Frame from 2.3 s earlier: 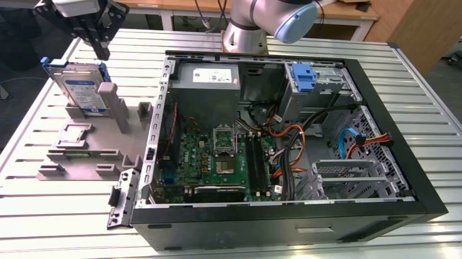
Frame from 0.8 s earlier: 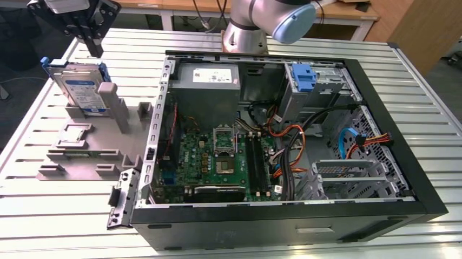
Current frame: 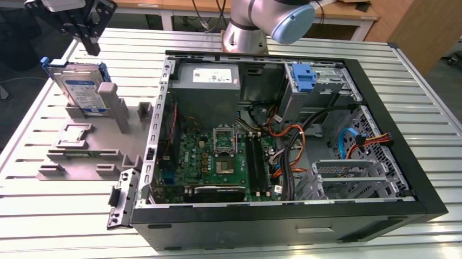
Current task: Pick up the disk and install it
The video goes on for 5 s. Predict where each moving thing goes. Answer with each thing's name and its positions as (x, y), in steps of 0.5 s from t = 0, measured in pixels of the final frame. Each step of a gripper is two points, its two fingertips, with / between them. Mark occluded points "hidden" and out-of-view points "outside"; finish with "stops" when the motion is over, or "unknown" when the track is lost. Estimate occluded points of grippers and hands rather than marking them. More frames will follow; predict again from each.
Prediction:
gripper: (96, 53)/(96, 53) (95, 53)/(95, 53) (94, 51)/(94, 51) (92, 50)/(92, 50) (89, 49)/(89, 49) (86, 49)/(86, 49) (86, 49)/(85, 49) (84, 49)/(84, 49) (81, 49)/(81, 49) (78, 49)/(78, 49) (75, 49)/(74, 49)

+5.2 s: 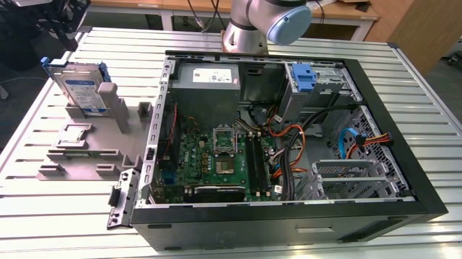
gripper: (74, 49)/(73, 49) (70, 49)/(70, 49) (67, 49)/(66, 49) (63, 50)/(63, 50) (60, 50)/(60, 50) (55, 50)/(55, 50) (50, 50)/(50, 50) stops

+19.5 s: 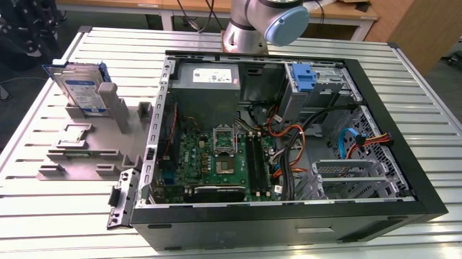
gripper: (56, 55)/(48, 63) (58, 53)/(47, 68) (60, 52)/(47, 72) (62, 55)/(50, 75) (64, 56)/(52, 76) (65, 59)/(54, 79) (67, 61)/(56, 80) (69, 62)/(58, 82) (70, 64)/(60, 84) (70, 66)/(61, 83) (70, 69)/(62, 83)

